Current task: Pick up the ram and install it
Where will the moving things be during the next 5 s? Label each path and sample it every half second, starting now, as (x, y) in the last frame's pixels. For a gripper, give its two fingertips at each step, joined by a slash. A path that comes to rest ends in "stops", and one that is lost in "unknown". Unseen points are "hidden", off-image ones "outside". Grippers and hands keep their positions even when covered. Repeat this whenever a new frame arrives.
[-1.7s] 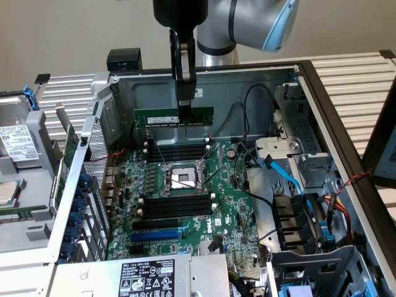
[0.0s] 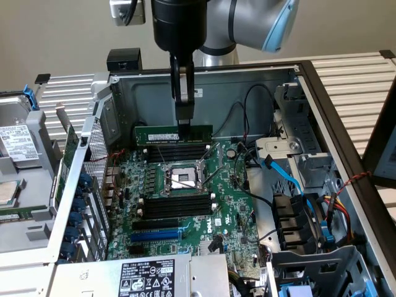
green RAM stick: (174, 135) (174, 142) (175, 148) (175, 154) (176, 159) (176, 165) (177, 168) (178, 171) (177, 175) (176, 179) (176, 180)
black robot gripper: (184, 137)/(184, 134) (185, 144)/(185, 141) (185, 151)/(185, 148) (185, 156)/(185, 153) (186, 162)/(186, 159) (186, 167)/(186, 164) (186, 171)/(186, 167) (187, 173)/(187, 170) (186, 178)/(186, 175) (186, 182)/(186, 179) (186, 183)/(186, 179)

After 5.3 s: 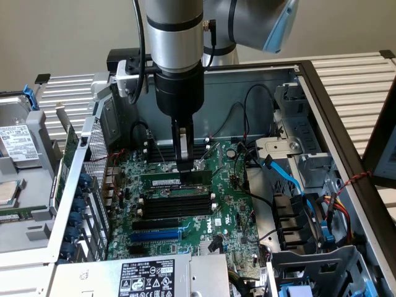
green RAM stick: (176, 180) (176, 182) (177, 185) (177, 188) (177, 190) (177, 191) (177, 194) (177, 196) (177, 197) stops
black robot gripper: (186, 183)/(186, 179) (186, 185)/(186, 182) (186, 188)/(186, 185) (186, 191)/(186, 187) (186, 192)/(186, 189) (186, 194)/(186, 191) (187, 196)/(187, 193) (187, 198)/(187, 195) (186, 199)/(186, 196) stops

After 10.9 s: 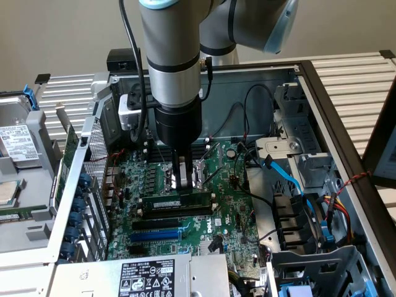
black robot gripper: (185, 205)/(185, 202) (185, 205)/(185, 202) (184, 205)/(184, 202) (184, 205)/(184, 202) (184, 206)/(184, 202) (184, 206)/(184, 203) (183, 208)/(183, 202) (183, 208)/(182, 201) (181, 205)/(181, 199) (180, 202)/(180, 198) (178, 200)/(178, 196)

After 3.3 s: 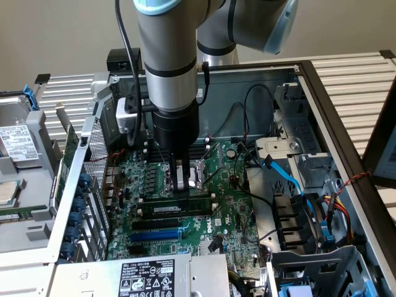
black robot gripper: (183, 209)/(183, 202) (182, 206)/(181, 200) (180, 204)/(180, 198) (179, 201)/(179, 197) (178, 198)/(178, 195) stops

